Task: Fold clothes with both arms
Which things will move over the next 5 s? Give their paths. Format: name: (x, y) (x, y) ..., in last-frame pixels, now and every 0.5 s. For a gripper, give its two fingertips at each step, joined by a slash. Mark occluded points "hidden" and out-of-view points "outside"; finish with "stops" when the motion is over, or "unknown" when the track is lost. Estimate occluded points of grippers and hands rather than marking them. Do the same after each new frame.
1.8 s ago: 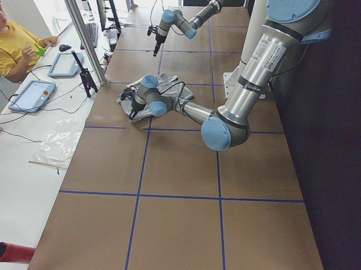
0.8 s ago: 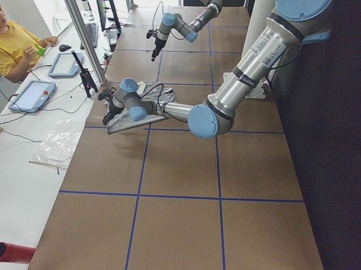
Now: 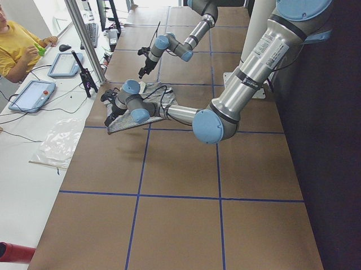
striped polo shirt: (141, 107) (142, 107) (142, 107) (142, 107) (146, 102) (152, 95) (157, 88) (158, 86) stops
robot's right gripper: (141, 79)/(147, 75) (141, 83)/(147, 80) (141, 85)/(147, 82) (142, 85)/(144, 84) (143, 83)/(144, 83) (155, 76)/(155, 76) (164, 69)/(165, 68) (168, 66)/(169, 65) (174, 65)/(175, 60) (180, 72)/(180, 66) (187, 78)/(185, 73)

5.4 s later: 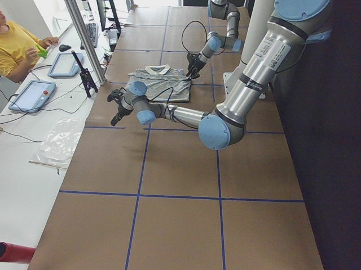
robot's right gripper: (189, 81)/(187, 76) (188, 80)/(187, 78) (189, 80)/(187, 77) (190, 80)/(189, 78) (188, 78)/(187, 78) (186, 73)/(186, 73) (191, 72)/(191, 72) (193, 73)/(192, 69) (186, 71)/(185, 63) (179, 73)/(178, 64) (179, 73)/(177, 64)

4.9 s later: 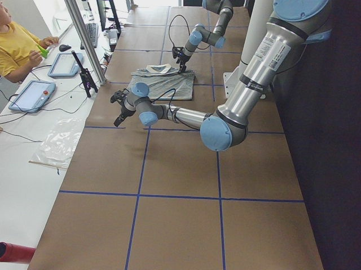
robot's left gripper: (117, 126)/(126, 117) (117, 126)/(126, 117) (118, 124)/(126, 115) (136, 108)/(143, 97) (170, 96)/(170, 84) (181, 97)/(181, 89) (185, 100)/(184, 92) (187, 101)/(186, 93) (189, 101)/(188, 93) (190, 99)/(189, 93) (189, 95)/(189, 94)
robot's right gripper: (179, 74)/(178, 64) (176, 69)/(174, 60) (176, 64)/(175, 55) (177, 65)/(178, 60) stops

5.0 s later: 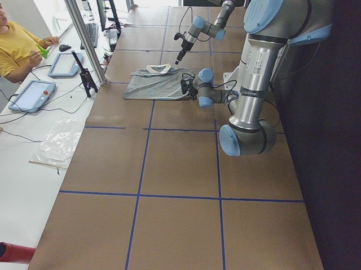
striped polo shirt: (161, 84) (161, 84) (161, 84) (161, 84) (161, 83) (167, 83) (175, 83) (181, 83) (179, 85) (177, 86) (176, 87)
robot's left gripper: (189, 95)/(189, 94) (190, 93)/(189, 93) (190, 93)/(190, 93) (190, 93)/(190, 93) (190, 93)/(190, 93) (191, 90)/(191, 89) (201, 69)/(201, 69) (205, 67)/(205, 66) (191, 71)/(191, 71) (174, 80)/(174, 80) (166, 90)/(166, 90)
robot's right gripper: (176, 65)/(180, 61) (179, 69)/(183, 65) (182, 72)/(185, 68) (184, 74)/(187, 69) (185, 72)/(185, 72) (185, 70)/(186, 70) (196, 59)/(196, 59) (199, 59)/(199, 58) (189, 60)/(189, 60) (177, 68)/(178, 67) (172, 73)/(173, 73)

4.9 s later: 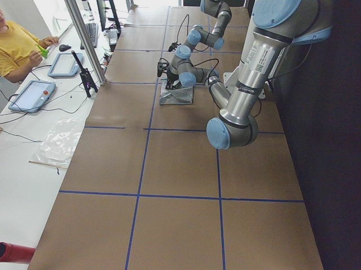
robot's left gripper: (167, 88)/(167, 88) (166, 93)/(166, 93) (164, 92)/(165, 90) (159, 95)/(163, 84) (159, 95)/(163, 84) (159, 95)/(163, 84) (159, 95)/(163, 84) (159, 95)/(163, 84) (159, 95)/(164, 84) (165, 98)/(169, 87) (170, 101)/(172, 91)
robot's right gripper: (173, 72)/(173, 72) (172, 74)/(172, 74) (168, 75)/(172, 70) (170, 75)/(174, 69) (179, 80)/(180, 72) (182, 82)/(182, 74) (172, 79)/(173, 70) (156, 72)/(158, 63) (155, 69)/(158, 61) (167, 66)/(169, 59) (169, 65)/(171, 58)

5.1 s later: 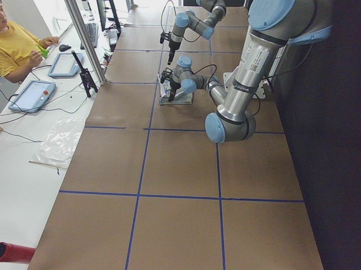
robot's left gripper: (170, 101)/(172, 92) (167, 104)/(170, 94) (152, 110)/(156, 101) (142, 111)/(146, 102) (145, 103)/(150, 94) (146, 102)/(150, 93) (146, 103)/(151, 94) (146, 103)/(151, 93) (146, 102)/(151, 92) (151, 101)/(157, 92) (147, 114)/(156, 105)
robot's right gripper: (169, 65)/(171, 58) (169, 65)/(171, 57) (169, 65)/(171, 58) (170, 65)/(171, 58) (177, 69)/(178, 62) (182, 71)/(183, 64) (185, 74)/(186, 67) (185, 77)/(186, 70) (184, 76)/(185, 69) (177, 61)/(178, 54) (170, 36)/(168, 28)

